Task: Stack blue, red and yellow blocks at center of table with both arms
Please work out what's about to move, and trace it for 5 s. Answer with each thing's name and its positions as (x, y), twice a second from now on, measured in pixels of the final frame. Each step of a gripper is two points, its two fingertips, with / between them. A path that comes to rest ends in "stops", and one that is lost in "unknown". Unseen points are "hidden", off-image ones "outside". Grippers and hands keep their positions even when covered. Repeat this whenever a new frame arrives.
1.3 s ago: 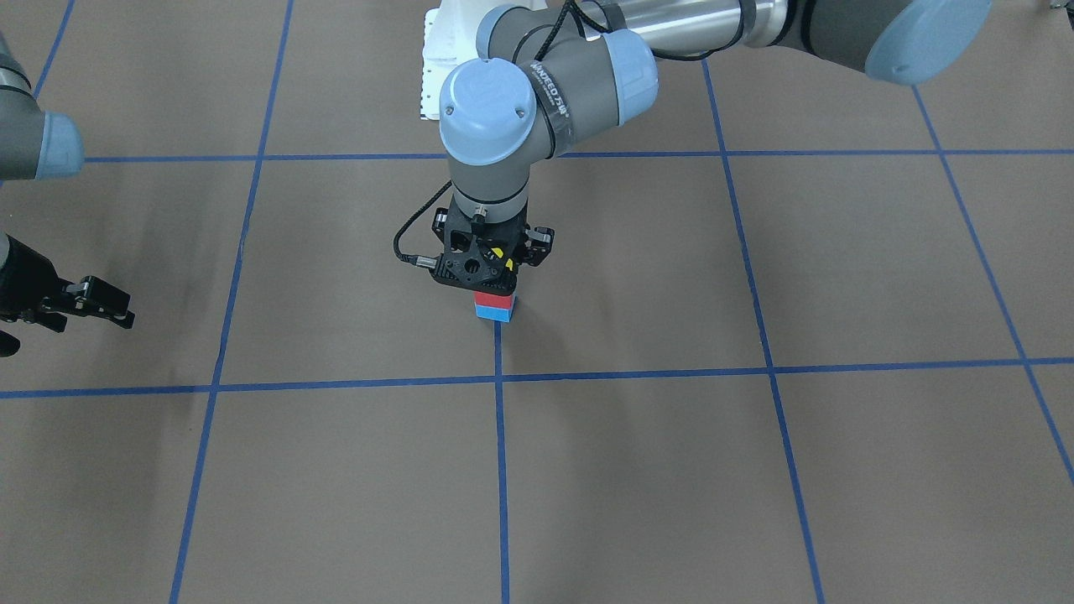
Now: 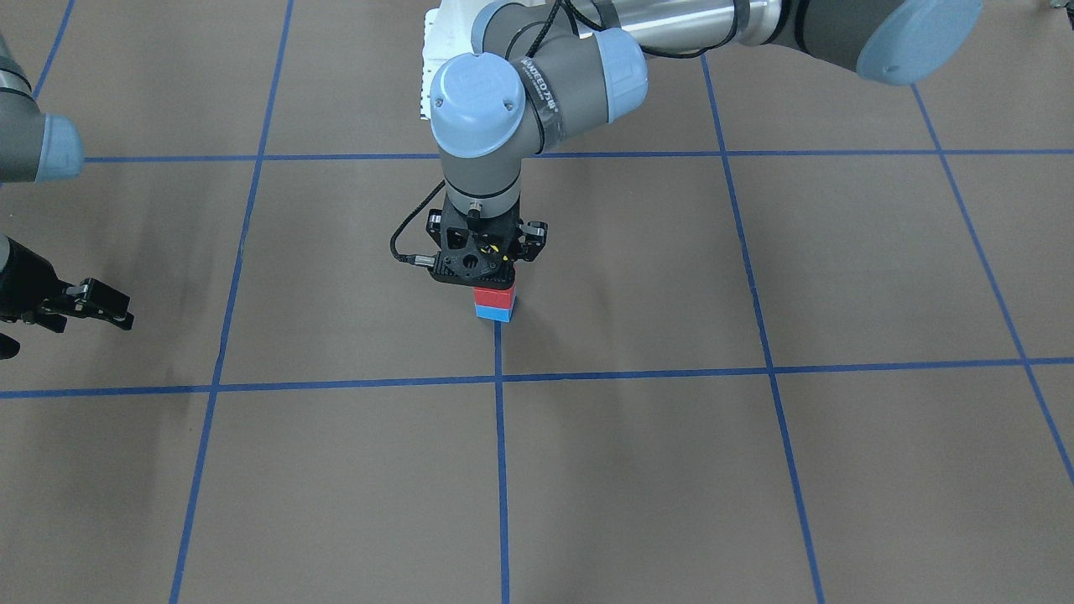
robot's left gripper: (507, 268)/(470, 263) (508, 269)/(471, 264) (510, 272)/(473, 267) (511, 272)/(473, 267) (522, 271)/(461, 263) (525, 264)/(459, 254) (664, 232)/(597, 220) (882, 236)/(816, 223) (1025, 240)/(960, 229) outside/(1039, 227) outside/(1067, 216)
robot's right gripper: (128, 323)/(66, 326) (128, 324)/(65, 326) (128, 324)/(66, 327) (128, 324)/(66, 327) (128, 325)/(65, 327) (127, 325)/(65, 327) (112, 322)/(49, 323) (66, 306)/(4, 306) (1, 291)/outside outside outside

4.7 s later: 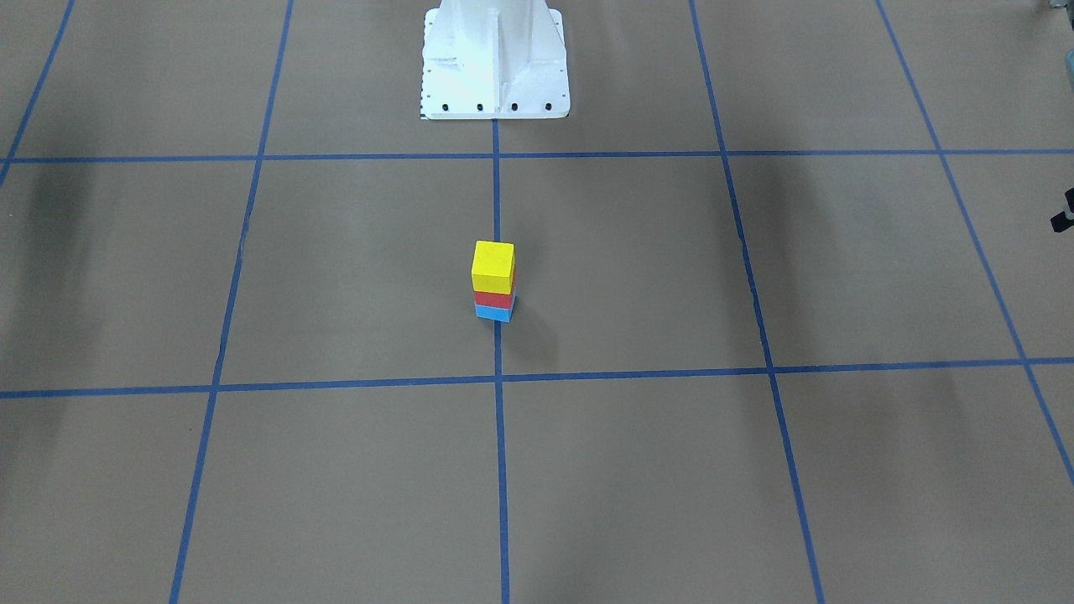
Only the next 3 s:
robot's left gripper: outside/(1058, 227) outside/(1067, 199) outside/(1066, 183) outside/(1067, 190) outside outside outside

